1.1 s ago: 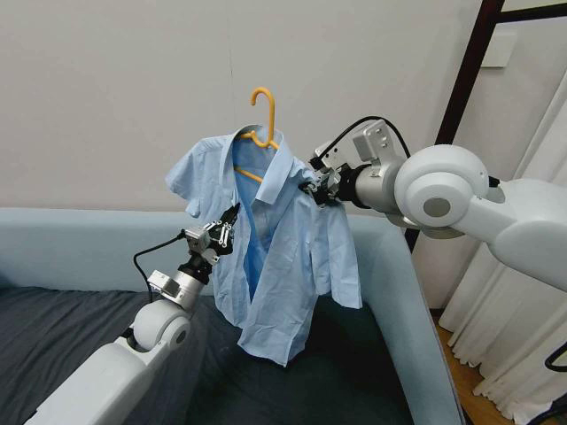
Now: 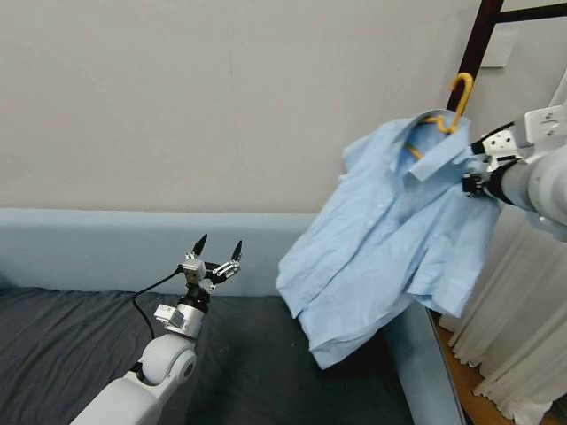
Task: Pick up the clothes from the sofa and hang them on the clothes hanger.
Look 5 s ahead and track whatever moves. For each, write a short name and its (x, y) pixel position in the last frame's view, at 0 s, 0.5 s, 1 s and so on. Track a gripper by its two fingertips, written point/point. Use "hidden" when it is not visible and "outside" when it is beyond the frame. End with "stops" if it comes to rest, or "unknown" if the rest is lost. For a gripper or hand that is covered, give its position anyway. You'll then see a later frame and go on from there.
light blue shirt: (392, 232) (441, 217) (463, 202) (467, 186) (471, 171) (473, 165) (473, 165) (472, 165) (467, 168) (463, 170) (459, 172)
orange clothes hanger: (425, 136) (476, 117) (499, 98) (503, 79) (507, 59) (509, 51) (509, 50) (508, 51) (505, 55) (502, 60) (500, 64)
robot's left gripper: (208, 236)/(239, 241) (195, 233)/(227, 238) (182, 233)/(215, 237) (180, 233)/(213, 235) (171, 232)/(206, 234) (168, 233)/(203, 234) (169, 233)/(204, 235) (166, 234)/(201, 235) (161, 234)/(196, 235) (158, 234)/(194, 235) (145, 230)/(181, 228)
robot's right gripper: (473, 178)/(472, 178) (532, 166)/(531, 166) (518, 110)/(517, 111) (514, 83)/(513, 83) (515, 87)/(514, 88) (514, 95)/(513, 95) (513, 88)/(512, 88) (513, 89)/(512, 89) (509, 93)/(504, 93) (501, 78)/(468, 83) (442, 111)/(400, 115)

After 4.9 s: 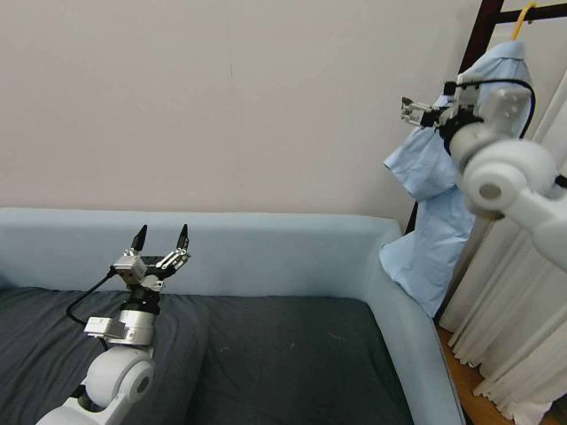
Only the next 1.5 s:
robot's left gripper: (146, 228)/(183, 226) (142, 266)/(180, 259) (131, 322)/(172, 310) (127, 321)/(170, 309)
robot's right gripper: (447, 100)/(404, 101) (408, 192)/(371, 201) (402, 271)/(365, 276) (459, 293)/(415, 293)

